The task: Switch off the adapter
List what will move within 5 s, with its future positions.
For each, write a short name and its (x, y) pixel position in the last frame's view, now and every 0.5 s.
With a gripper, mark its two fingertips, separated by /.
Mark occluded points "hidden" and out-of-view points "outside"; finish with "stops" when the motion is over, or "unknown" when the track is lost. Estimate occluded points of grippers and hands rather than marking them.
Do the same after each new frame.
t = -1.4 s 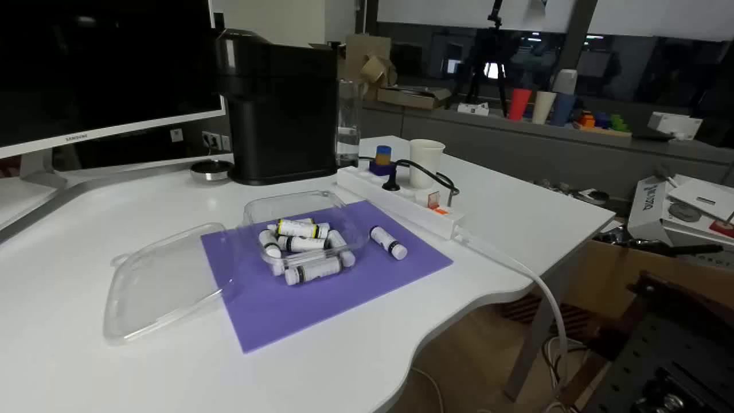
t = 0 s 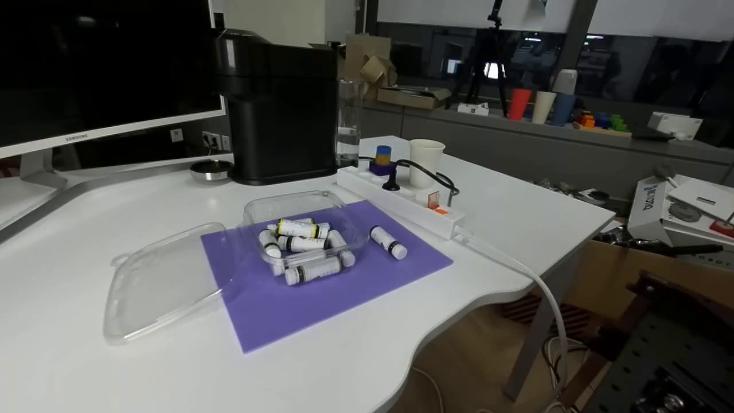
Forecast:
black robot gripper: outside outside (458, 116)/(478, 106) (458, 136)/(478, 125) (450, 151)/(472, 139) (445, 183)/(461, 175) (443, 203)/(449, 200) (441, 207)/(445, 205) stops

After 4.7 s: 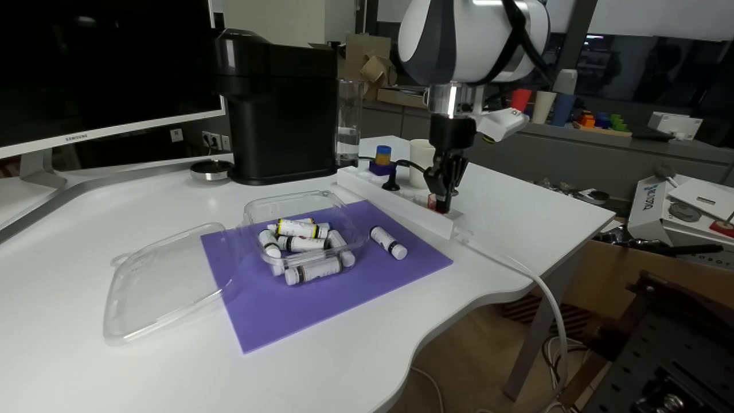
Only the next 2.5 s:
black robot gripper: (442, 212)/(446, 210) (440, 212)/(444, 210) (436, 213)/(441, 211) (429, 210)/(434, 207) (417, 185)/(428, 179) (408, 154)/(431, 143)

